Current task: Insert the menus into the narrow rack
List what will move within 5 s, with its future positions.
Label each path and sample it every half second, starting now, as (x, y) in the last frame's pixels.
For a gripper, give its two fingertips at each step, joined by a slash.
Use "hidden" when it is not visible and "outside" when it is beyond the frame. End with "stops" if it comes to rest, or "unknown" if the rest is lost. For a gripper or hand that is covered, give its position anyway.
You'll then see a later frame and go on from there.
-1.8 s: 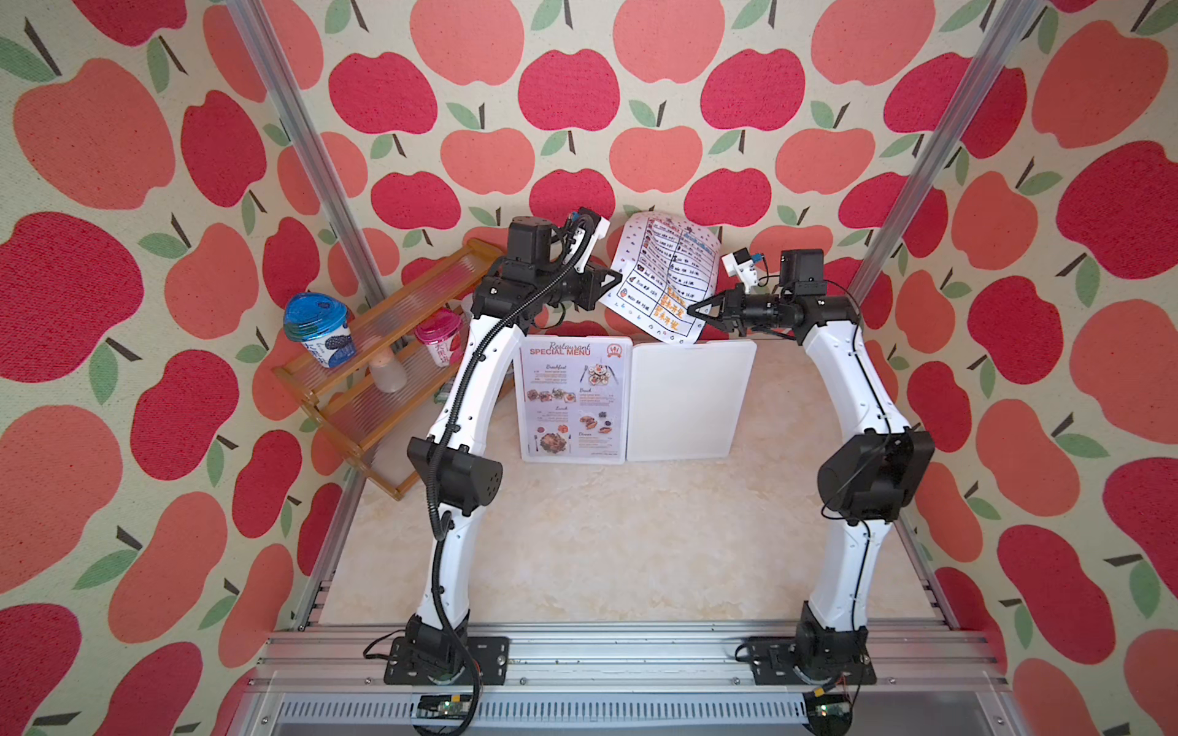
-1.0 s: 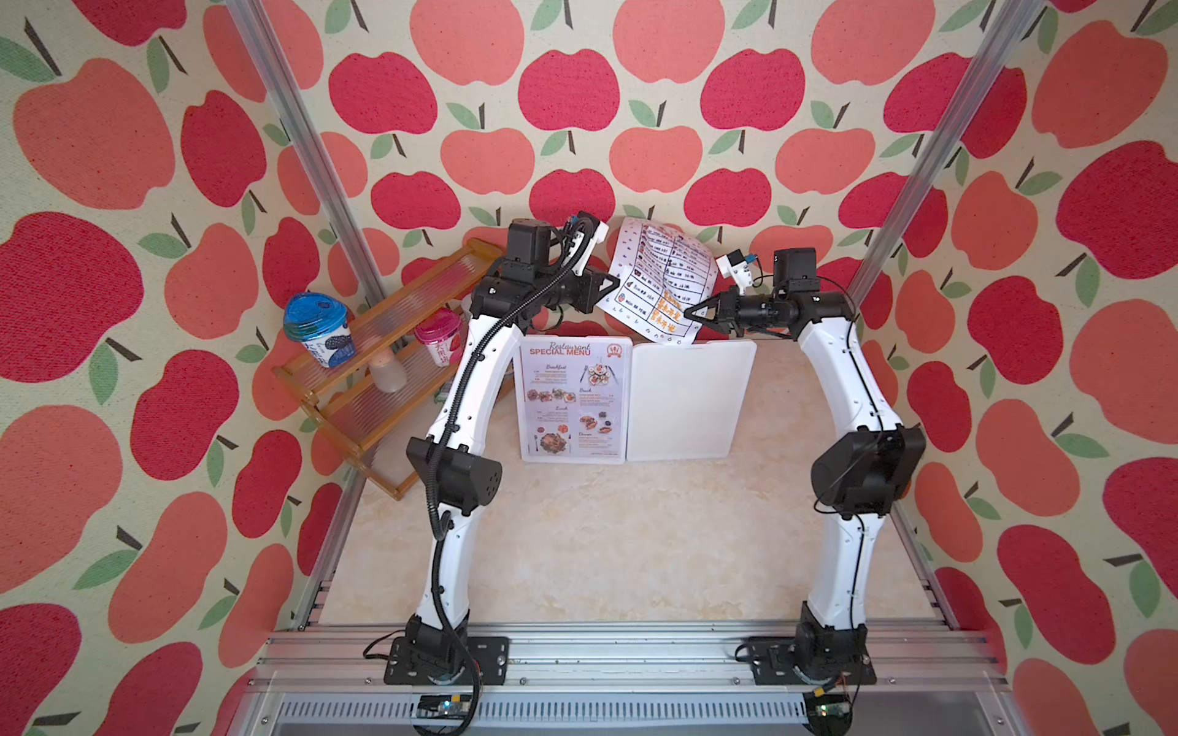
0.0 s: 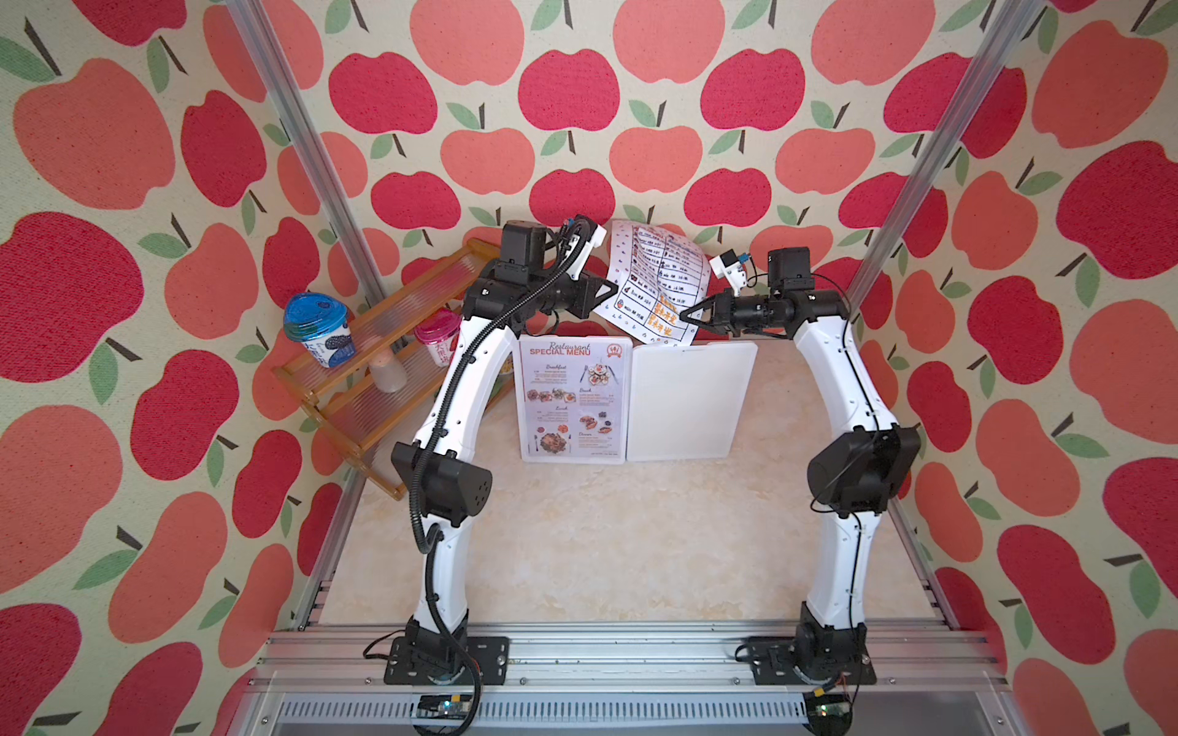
white dotted menu sheet: (653, 280) (653, 280) (663, 278) (667, 283) (673, 285) stops
left gripper: (617, 287)/(615, 289) (618, 291)/(617, 293) (628, 285)/(626, 287) (629, 293)/(627, 295) (631, 294)/(629, 296) (632, 288)/(630, 290) (633, 284)/(631, 286) (639, 284)/(637, 286) stops
right gripper: (677, 315)/(679, 316) (677, 315)/(679, 316) (685, 315)/(687, 316) (690, 321)/(692, 323) stops

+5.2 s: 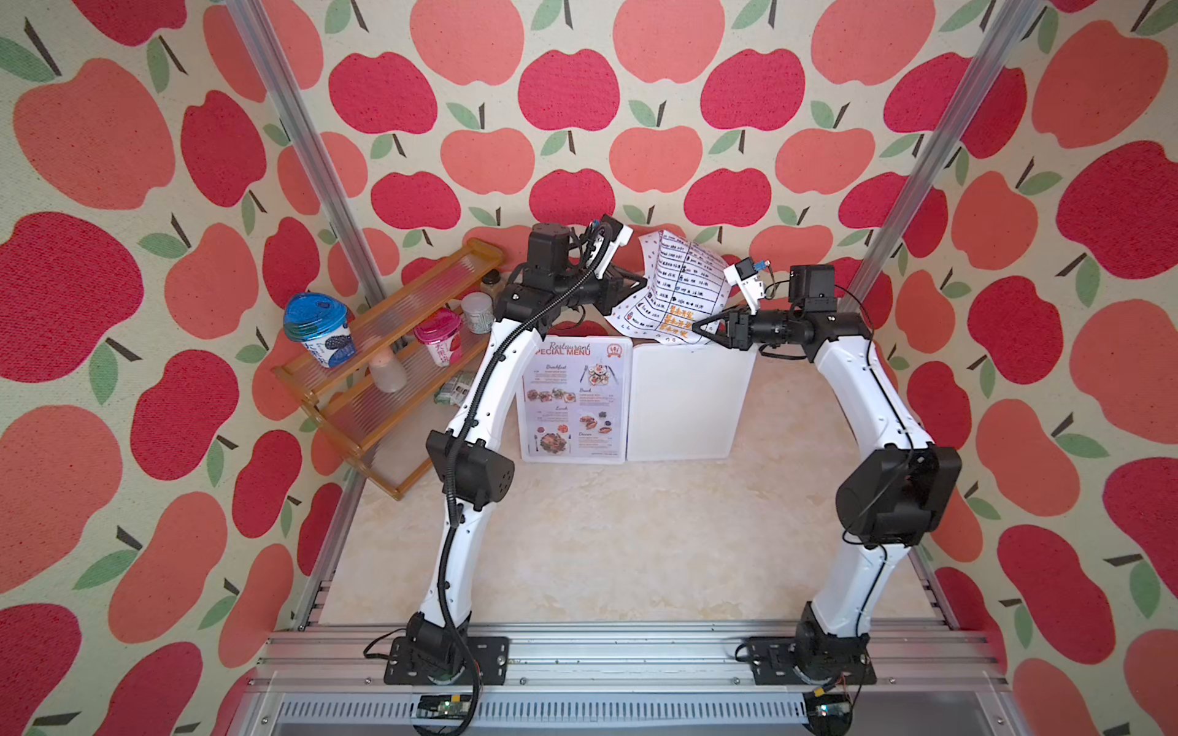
right gripper: (690, 326)/(692, 328) (691, 323)/(693, 324) (694, 320)/(695, 322) (695, 323)/(697, 325) (696, 325)/(698, 327) (698, 326)/(700, 328) (703, 326)/(705, 328) (704, 327)/(706, 329) (705, 320)/(707, 322) (708, 308)/(710, 310) (707, 304)/(709, 306)

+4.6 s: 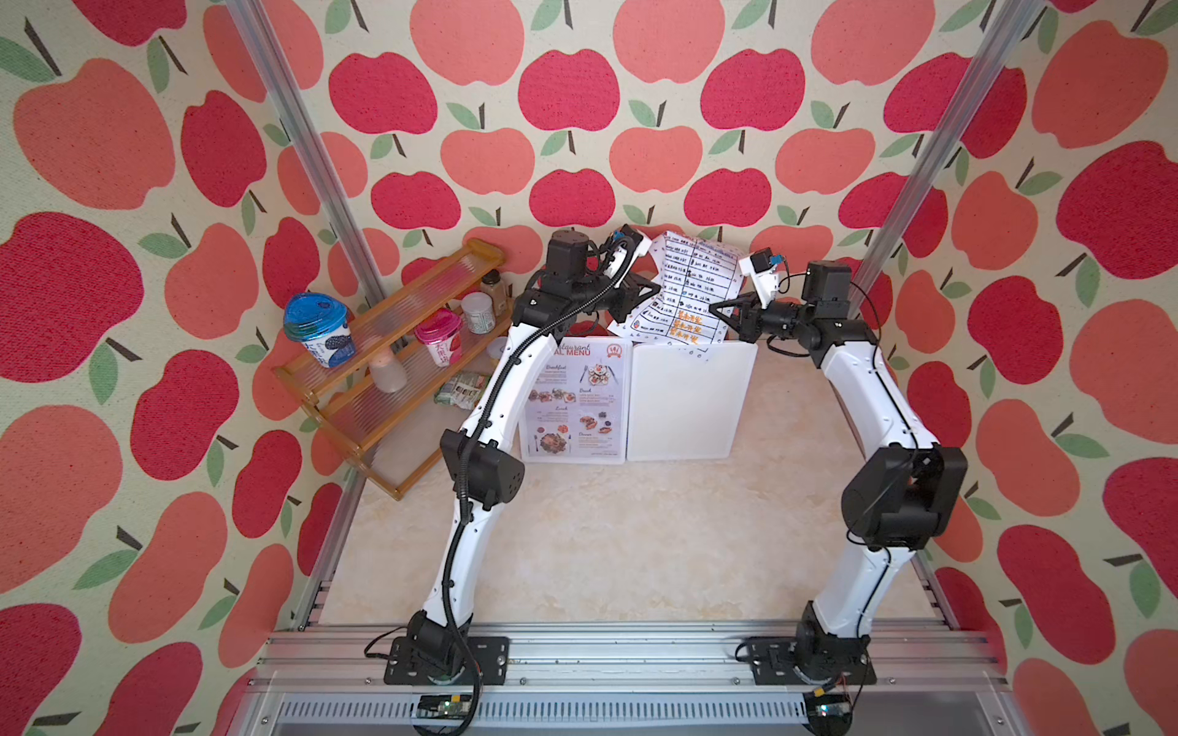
white dotted menu sheet: (687, 291) (688, 287) (693, 287) (695, 295) (698, 300) (698, 301) (699, 301) (702, 299) (709, 291) (716, 283) (716, 283)
right gripper: (709, 305)/(710, 307) (707, 304)/(709, 305) (709, 305)/(711, 306) (714, 312)/(716, 314) (720, 314)/(722, 316) (720, 312)/(722, 314) (720, 310)/(722, 312) (722, 309)/(724, 311) (728, 309)/(729, 311) stops

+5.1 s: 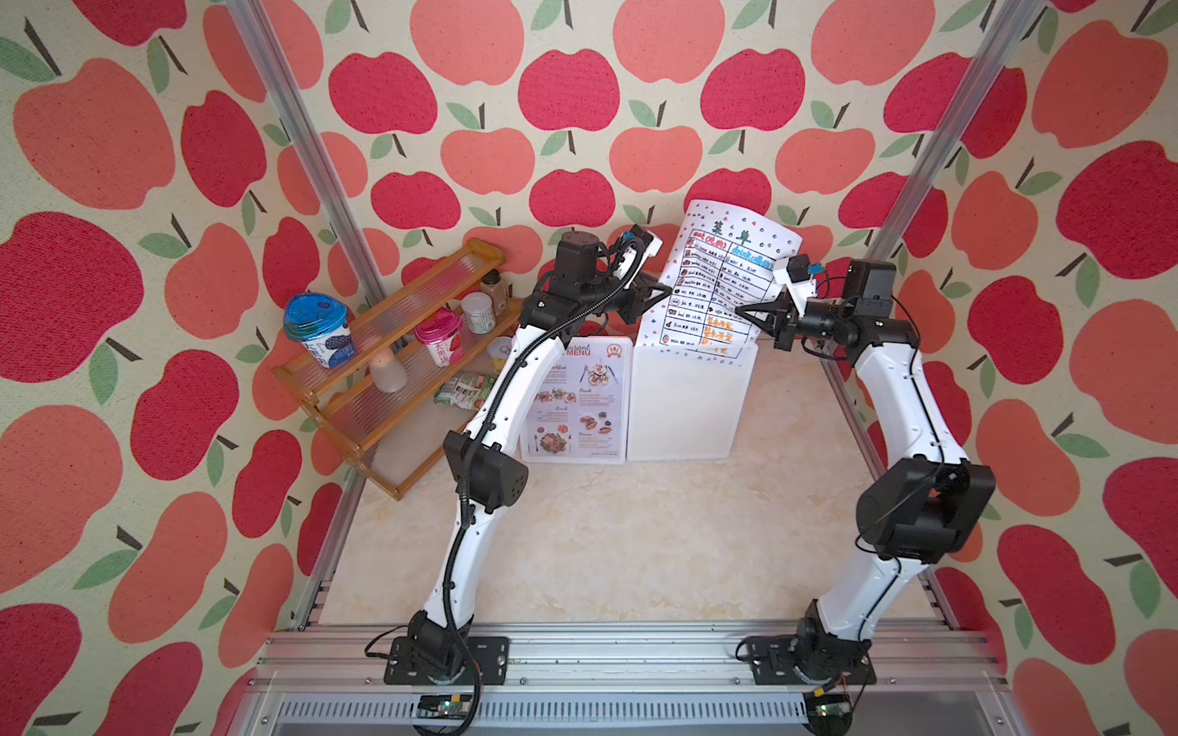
left gripper: (672, 289)/(670, 291) (678, 298)/(676, 300) (678, 298)/(676, 300) (679, 301)/(677, 303) (679, 303)/(677, 305) (679, 304)/(677, 306) (679, 305)/(677, 307) (678, 314)/(676, 315) (678, 322)/(676, 324) (671, 304)/(669, 305) (663, 283)/(661, 285)

